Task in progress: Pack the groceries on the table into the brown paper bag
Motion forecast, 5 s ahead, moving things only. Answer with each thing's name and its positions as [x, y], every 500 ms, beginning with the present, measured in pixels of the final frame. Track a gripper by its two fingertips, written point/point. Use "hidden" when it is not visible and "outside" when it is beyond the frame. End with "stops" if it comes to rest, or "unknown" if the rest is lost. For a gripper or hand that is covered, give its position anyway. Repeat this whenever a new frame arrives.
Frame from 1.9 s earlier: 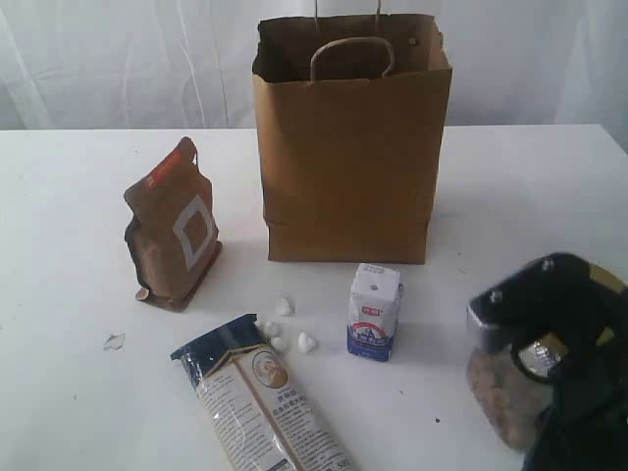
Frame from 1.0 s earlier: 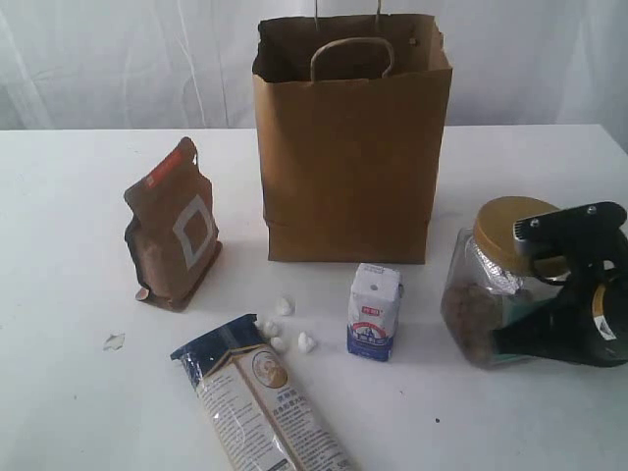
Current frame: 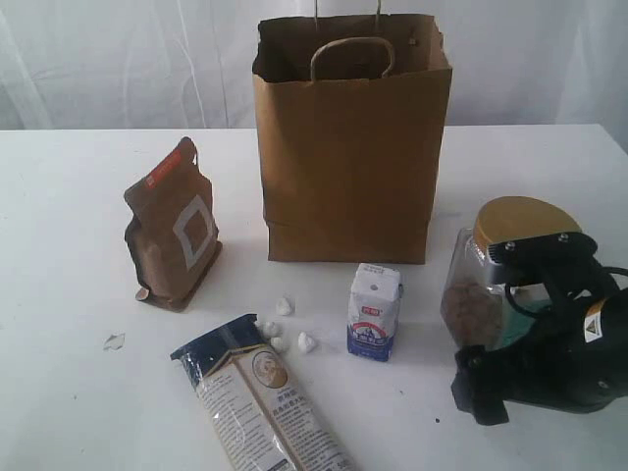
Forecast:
nut jar with gold lid: [508, 285] [492, 277] [475, 270] [465, 262] [465, 260] [465, 260] [465, 260] [464, 257] [458, 246] [461, 239] [464, 232]
robot's right gripper: [462, 400]/[562, 380] [465, 358]/[562, 333] [456, 314]/[549, 282] [428, 342]/[512, 313] [470, 369]/[572, 370] outside/[534, 468] [412, 390]/[505, 388] [412, 339]/[498, 319] [412, 306]/[496, 280] [425, 283]/[505, 239] [472, 266]/[557, 226]

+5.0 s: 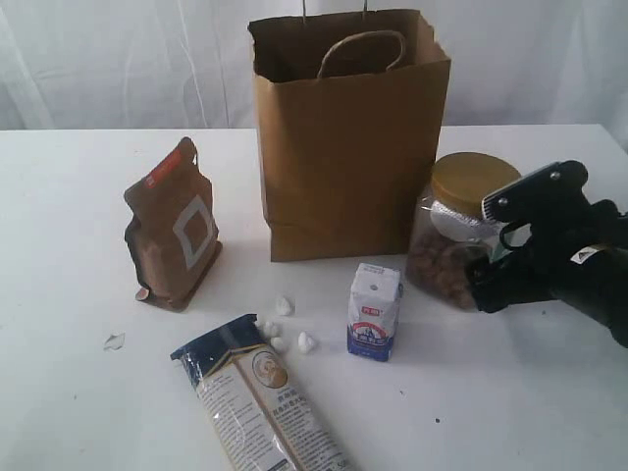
nut jar with gold lid: [464, 232] [465, 230] [465, 230] [465, 230] [465, 230] [465, 230] [465, 230] [465, 230] [468, 235] [473, 248] [479, 260]
robot's right gripper: [472, 266]/[557, 226] [448, 275]/[529, 243] [454, 328]/[537, 300] [470, 377]/[556, 343] [499, 428]/[589, 391] [522, 361]/[619, 327] [546, 111]/outside [450, 146]/[535, 125] [431, 179]/[506, 160] [425, 190]/[498, 172] [443, 218]/[510, 199]

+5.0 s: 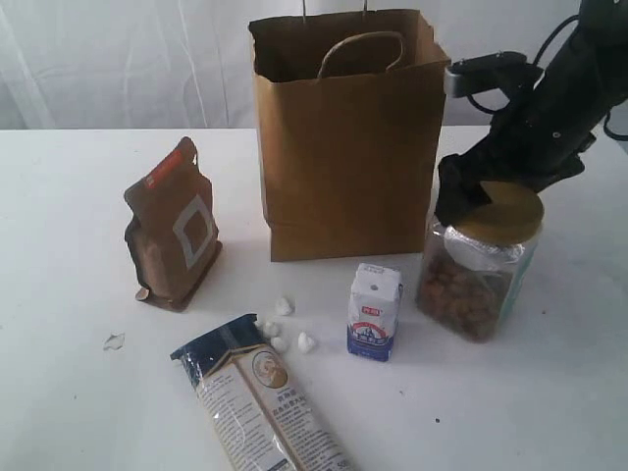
nut jar with gold lid: [479, 260] [521, 258] [525, 129] [402, 16] [359, 0] hidden [373, 0] [385, 0] [387, 0] [373, 0] hidden
robot's right gripper: [443, 218]/[510, 199] [480, 214]/[554, 187] [517, 78]/[608, 50] outside outside outside outside outside outside outside outside

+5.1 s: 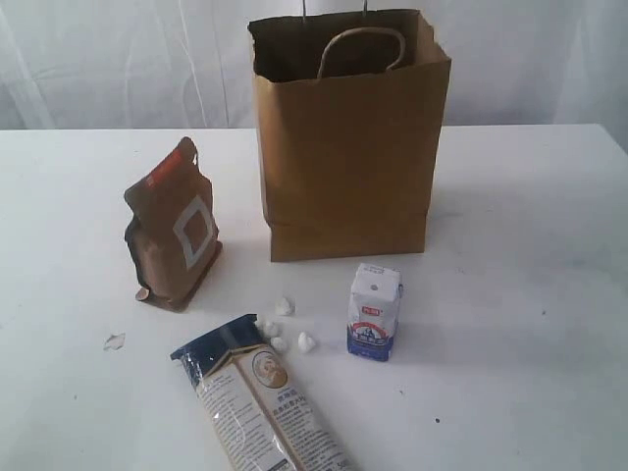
nut jar with gold lid: hidden [392, 0] [389, 14] [385, 27] [381, 41] [382, 56] [380, 78] [380, 84] [382, 86] [379, 89] [372, 93]
robot's right gripper: outside outside outside outside outside outside/[403, 4] [346, 11]/[384, 9] [347, 24]/[383, 19] [347, 6]/[383, 3] [349, 30]/[390, 26] [343, 27]/[383, 27]

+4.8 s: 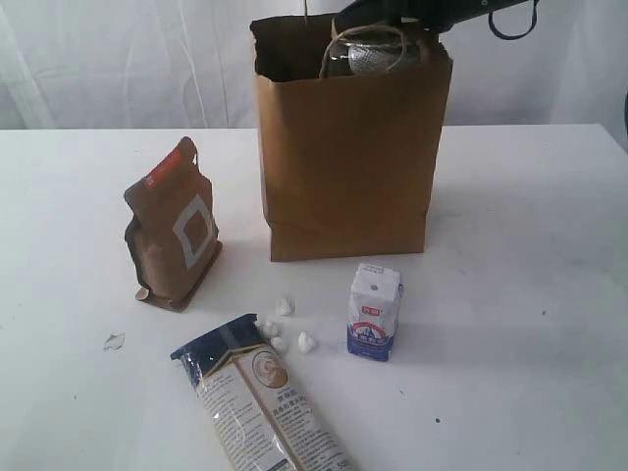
nut jar with gold lid: [373, 91] [371, 96] [363, 112] [353, 117] [342, 122] [332, 126] [306, 130] stops
robot's right gripper: [343, 28]/[383, 26] [340, 30]/[380, 30] [337, 30]/[378, 32] outside/[368, 7] [341, 30]/[381, 33] outside [563, 133]/[563, 133] [495, 224]/[495, 224] [389, 263]/[394, 244] [365, 313]/[393, 252] [351, 307]/[370, 272]

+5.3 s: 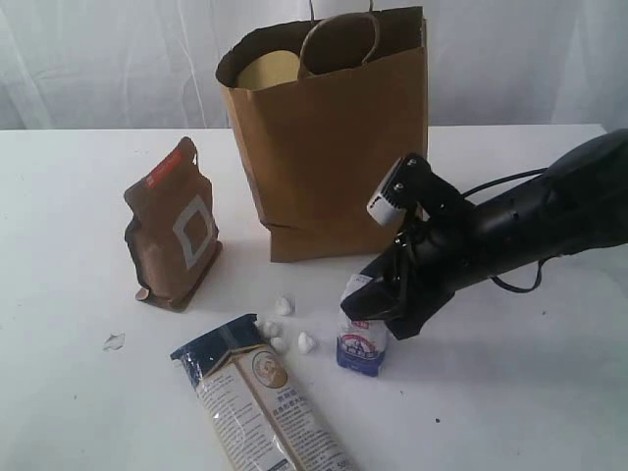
blue and white milk carton: [365, 325] [348, 307] [390, 128] [423, 10] [426, 3] [412, 10] [409, 17] hidden hidden hidden hidden
robot's right gripper: [346, 310]/[361, 282] [337, 270]/[357, 247] [374, 77]/[411, 53] outside outside outside outside outside outside outside outside

